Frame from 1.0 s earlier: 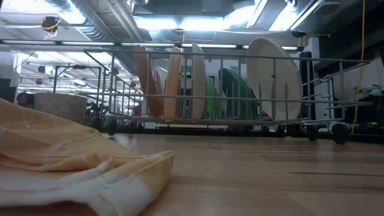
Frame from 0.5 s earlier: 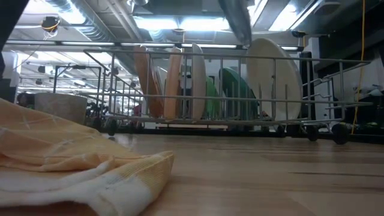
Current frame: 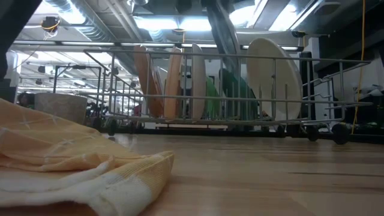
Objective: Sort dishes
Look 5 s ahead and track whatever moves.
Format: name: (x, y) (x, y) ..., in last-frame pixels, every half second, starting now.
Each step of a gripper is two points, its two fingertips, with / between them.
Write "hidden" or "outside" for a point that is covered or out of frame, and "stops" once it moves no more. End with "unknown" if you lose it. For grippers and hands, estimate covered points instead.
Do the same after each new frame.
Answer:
dark blue plate: (226, 41) (223, 54) (228, 73) (231, 80) (231, 79) (227, 81) (226, 82) (226, 82) (245, 79) stops
gray wire dish rack: (226, 94) (226, 94) (226, 94) (226, 94) (226, 94) (226, 94) (226, 94) (226, 94) (242, 92) stops
large cream plate: (274, 80) (274, 80) (274, 80) (274, 80) (274, 80) (274, 80) (274, 80) (274, 80) (293, 79) stops
brownish orange plate: (148, 82) (148, 82) (148, 82) (148, 82) (148, 82) (148, 82) (148, 82) (148, 82) (168, 80) (163, 80) (163, 80)
light orange plate: (173, 83) (173, 83) (173, 83) (173, 83) (173, 83) (173, 83) (173, 83) (173, 83) (192, 81) stops
off-white plate: (198, 82) (198, 82) (198, 82) (198, 82) (198, 82) (198, 82) (198, 82) (198, 82) (214, 80) (209, 80) (208, 80)
small light green plate: (211, 98) (211, 98) (211, 98) (211, 98) (211, 98) (211, 98) (211, 98) (211, 98) (231, 98) stops
robot's left gripper: (223, 20)/(225, 19) (220, 31)/(222, 30) (226, 48)/(230, 46) (228, 52)/(232, 50) (212, 10)/(217, 7) outside (92, 5)/(94, 1) (99, 39)/(100, 33) (146, 1)/outside outside (95, 9)/(94, 4)
robot's right gripper: outside outside outside outside outside outside outside outside/(318, 5) outside/(319, 12) outside (329, 4)/(325, 15)

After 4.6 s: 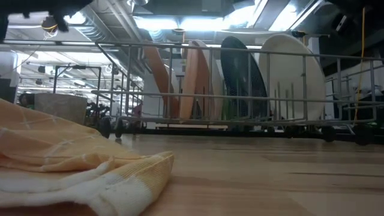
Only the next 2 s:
dark blue plate: (244, 79) (244, 79) (244, 79) (238, 80) (230, 80)
gray wire dish rack: (240, 92) (240, 92) (240, 92) (236, 92) (232, 92)
large cream plate: (292, 79) (292, 79) (292, 79) (287, 78) (281, 78)
brownish orange plate: (163, 80) (163, 80) (163, 80) (157, 81) (149, 82)
light orange plate: (195, 81) (195, 81) (195, 81) (186, 82) (174, 83)
off-white plate: (208, 80) (208, 80) (208, 80) (201, 81) (193, 82)
small light green plate: (228, 98) (228, 98) (228, 98) (220, 95) (210, 92)
robot's left gripper: outside (95, 10)/(94, 6) (91, 29)/(92, 25) (94, 38)/(95, 36) (95, 52)/(96, 52)
robot's right gripper: outside (330, 10)/(326, 20) (336, 31)/(332, 39) (329, 58)/(325, 66) (325, 41)/(321, 50)

